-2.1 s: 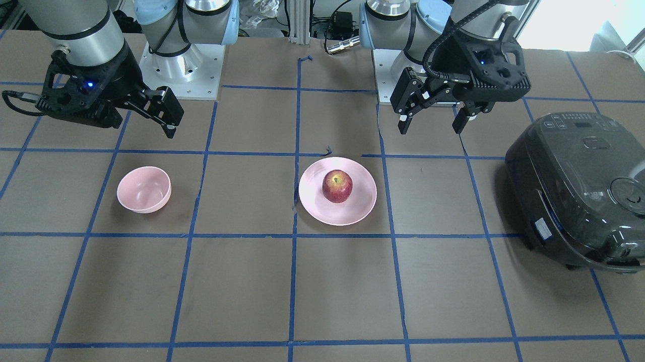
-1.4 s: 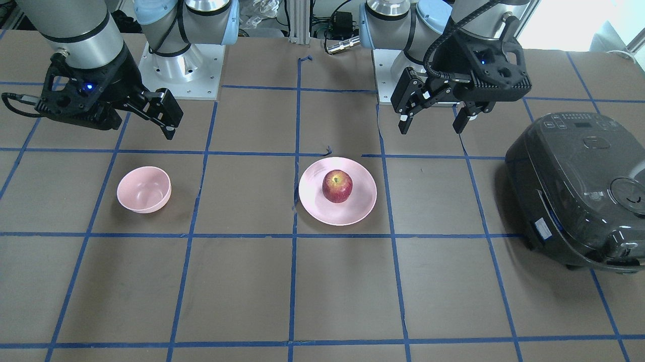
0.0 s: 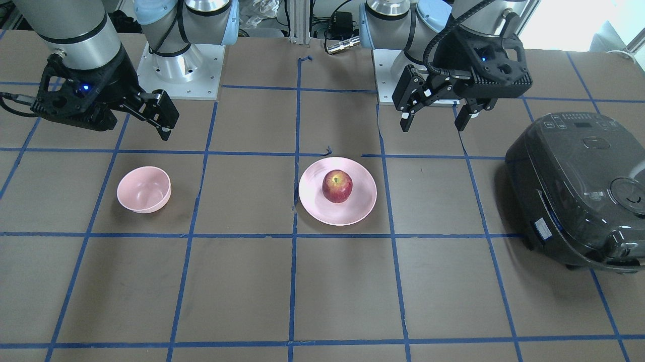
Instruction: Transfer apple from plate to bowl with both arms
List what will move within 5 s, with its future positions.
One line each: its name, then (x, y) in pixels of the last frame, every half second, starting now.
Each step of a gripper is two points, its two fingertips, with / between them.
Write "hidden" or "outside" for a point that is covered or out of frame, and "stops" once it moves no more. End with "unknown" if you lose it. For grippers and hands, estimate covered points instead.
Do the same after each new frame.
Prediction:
robot's left gripper: (458, 128)/(407, 130) (463, 127)/(412, 130) (462, 127)/(411, 130) (463, 127)/(412, 129) (464, 126)/(412, 129) (463, 126)/(411, 128) (460, 130)/(409, 132) (434, 146)/(385, 149) (391, 164)/(348, 168) (372, 179)/(335, 185) (359, 186)/(323, 191)
robot's right gripper: (165, 136)/(116, 126) (165, 135)/(116, 125) (165, 136)/(115, 126) (166, 134)/(117, 124) (170, 130)/(121, 120) (170, 131)/(121, 122) (168, 134)/(120, 123) (165, 139)/(117, 128) (118, 162)/(71, 155) (112, 189)/(68, 195) (132, 193)/(93, 201)

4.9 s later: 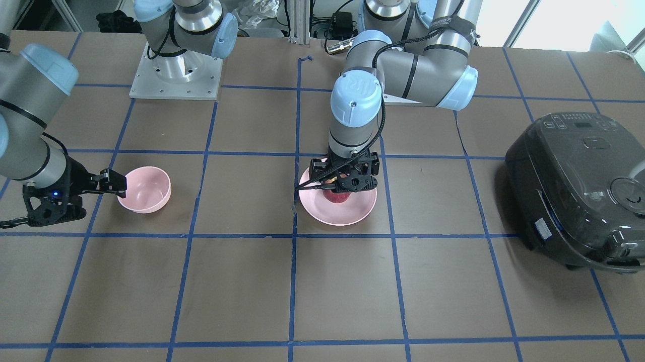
red apple: (337, 186) (337, 186) (335, 189) (334, 193) (333, 196) (332, 198) (329, 200) (320, 198) (301, 196) (274, 194) (251, 192)
small pink bowl: (144, 189) (144, 189) (146, 191) (148, 193) (176, 193) (214, 192) (244, 191) stops
robot's left gripper: (359, 186)/(323, 191) (357, 187)/(322, 190) (353, 188)/(322, 191) (351, 192)/(321, 194) (350, 196)/(318, 199) (350, 199)/(316, 203) (348, 200)/(314, 205) (343, 197)/(310, 204) (313, 189)/(283, 200) (275, 190)/(247, 203) (265, 187)/(237, 200)
robot's right gripper: (129, 194)/(91, 201) (142, 193)/(106, 200) (142, 196)/(115, 200) (129, 199)/(126, 199) (150, 205)/(148, 205) (211, 200)/(209, 200) (227, 193)/(224, 193) (231, 198)/(211, 198) (193, 206)/(154, 205) (127, 195)/(83, 194) (121, 191)/(76, 190)

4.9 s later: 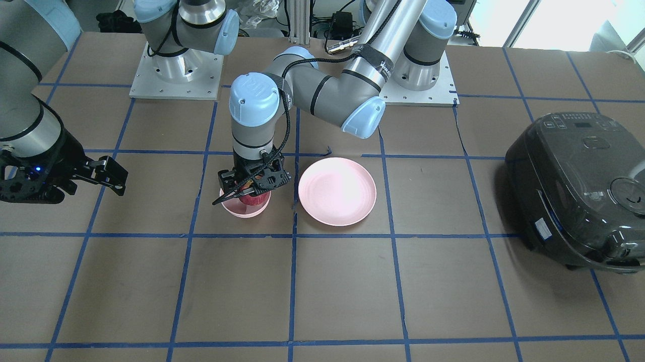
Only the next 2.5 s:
robot's left gripper: (266, 187)/(237, 200) (265, 189)/(237, 202) (268, 189)/(232, 200) (300, 176)/(259, 181) (355, 127)/(308, 126) (421, 118)/(372, 119)
robot's right gripper: (121, 191)/(76, 191) (117, 191)/(72, 190) (113, 188)/(67, 186) (112, 183)/(64, 178) (154, 150)/(106, 143) (176, 128)/(131, 118)

